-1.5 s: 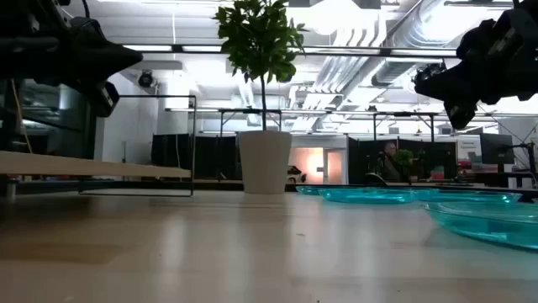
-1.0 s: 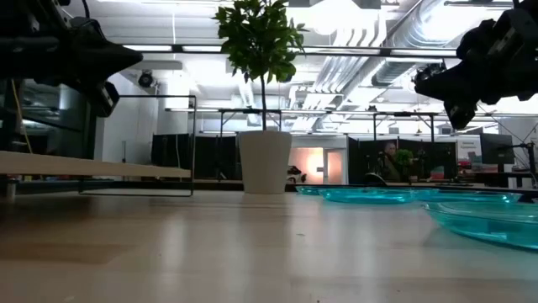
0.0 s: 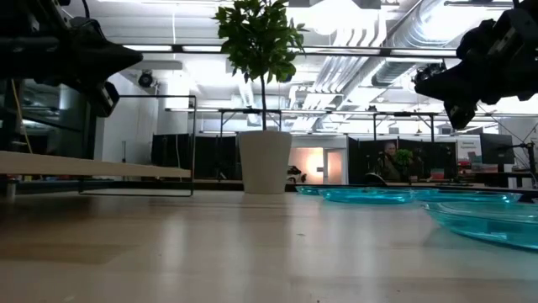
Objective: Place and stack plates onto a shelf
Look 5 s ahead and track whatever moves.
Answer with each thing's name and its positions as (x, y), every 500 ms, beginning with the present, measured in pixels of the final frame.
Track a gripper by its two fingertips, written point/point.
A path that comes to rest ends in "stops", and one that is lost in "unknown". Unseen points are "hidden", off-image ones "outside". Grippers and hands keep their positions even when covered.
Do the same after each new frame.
teal plastic plate: (467, 198) (467, 198) (467, 198) (467, 198) (467, 198) (466, 198) (466, 198) (465, 198) (463, 198) (456, 197) (447, 193)
teal plastic plate: (367, 196) (367, 196) (367, 196) (367, 196) (367, 196) (367, 196) (367, 196) (367, 196) (363, 196) (359, 196) (355, 196)
robot's right gripper: (416, 91)/(416, 91) (416, 91)/(416, 91) (416, 91)/(416, 91) (415, 88)/(415, 88) (408, 57)/(408, 57) (394, 77)/(405, 83) (460, 158)/(486, 156) (472, 182)/(501, 178) (467, 201)/(494, 198) (477, 201)/(485, 200) (495, 190)/(495, 190)

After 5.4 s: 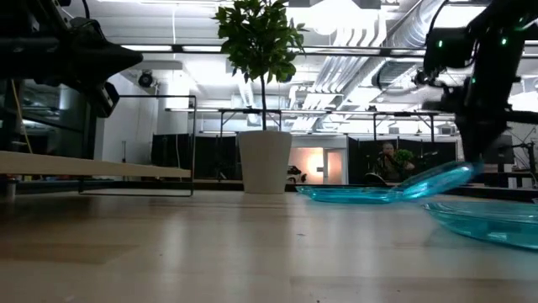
teal plastic plate: (437, 181) (446, 194) (447, 197) (447, 197) (447, 197) (447, 197) (434, 180) (420, 163) (406, 146) (314, 137) (222, 128)
teal plastic plate: (351, 195) (349, 195) (349, 195) (349, 195) (349, 195) (349, 195) (345, 196) (342, 196) stops
robot's right gripper: (469, 159)/(469, 159) (446, 117)/(446, 117) (463, 154)/(473, 156) (478, 177)/(501, 179) (490, 188)/(516, 190) (478, 201)/(502, 203) (488, 198)/(489, 198) (464, 161)/(464, 161) (441, 123)/(441, 123) (369, 85)/(369, 85) (282, 88)/(282, 88)

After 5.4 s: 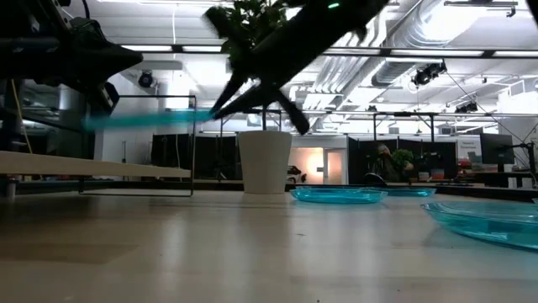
teal plastic plate: (148, 120) (128, 133) (107, 145) (98, 153) (96, 158) stops
robot's left gripper: (145, 60)/(145, 60) (145, 60)/(145, 60) (144, 60)/(144, 60) (145, 60)/(145, 60) (145, 60)/(145, 60) (145, 60)/(145, 60) (146, 62)/(146, 61) (168, 19)/(168, 18) (196, 5)/outside (197, 5)/outside (196, 3)/outside
robot's right gripper: (209, 121)/(209, 121) (165, 141)/(165, 141) (161, 147)/(161, 147) (156, 141)/(169, 150) (246, 137)/(257, 137) (316, 113)/(321, 110) (359, 96)/(369, 105) (372, 66)/(378, 78) (368, 68)/(375, 78) (361, 95)/(372, 104) (380, 181)/(394, 183)

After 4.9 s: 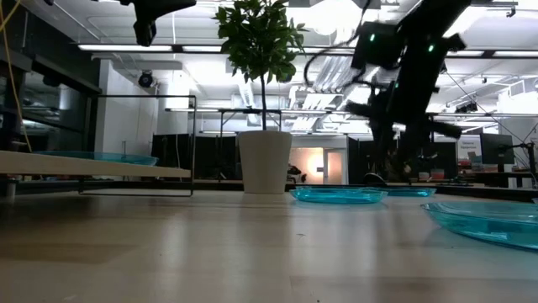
teal plastic plate: (339, 196) (339, 196) (335, 196) (325, 190) (304, 144) (223, 89) (95, 103) (14, 127) (16, 140) (15, 145) (15, 145)
robot's left gripper: (196, 3)/outside (197, 2)/outside (197, 5)/outside (197, 5)/outside (197, 2)/outside outside stops
robot's right gripper: (379, 171)/(393, 173) (364, 188)/(376, 193) (364, 191)/(376, 198) (364, 203)/(365, 203) (344, 133)/(344, 133) (285, 98)/(285, 98) (143, 106)/(143, 106) (78, 135)/(78, 135) (81, 144)/(81, 145) (134, 122)/(158, 140) (357, 152)/(373, 156)

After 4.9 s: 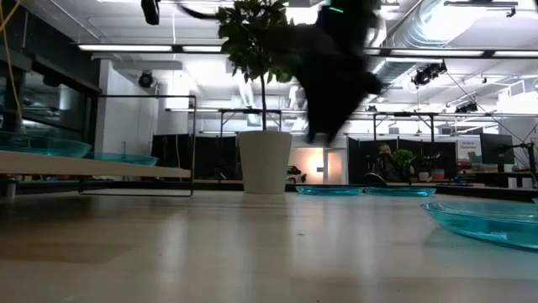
teal plastic plate: (516, 224) (516, 224) (516, 224) (516, 224) (486, 242) stops
teal plastic plate: hidden hidden hidden hidden (523, 210) (480, 208) (461, 208) (465, 194) (469, 173) (464, 185) (460, 208)
robot's right gripper: (318, 146)/(333, 148) (446, 141)/(470, 152) outside outside (508, 221)/outside (416, 159)/(440, 171) (505, 163)/(536, 169) (497, 189)/(530, 194) (481, 205)/(512, 209) (477, 197)/(509, 201) (488, 195)/(519, 198)

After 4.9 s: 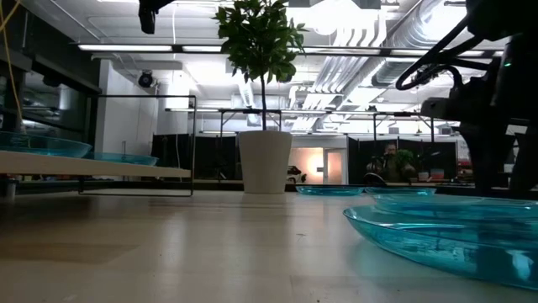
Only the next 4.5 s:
teal plastic plate: (458, 208) (465, 209) (465, 209) (446, 203) (427, 197) (398, 206) (398, 206) (398, 206) (398, 206) (388, 206)
robot's right gripper: (483, 195)/(514, 198) (514, 185)/outside (503, 207)/(534, 209) (491, 208)/(518, 212) (478, 187)/(478, 187) (433, 128)/(433, 128) (466, 173)/(483, 180) (450, 191)/(477, 201) (440, 209)/(464, 224) (436, 219)/(450, 228)

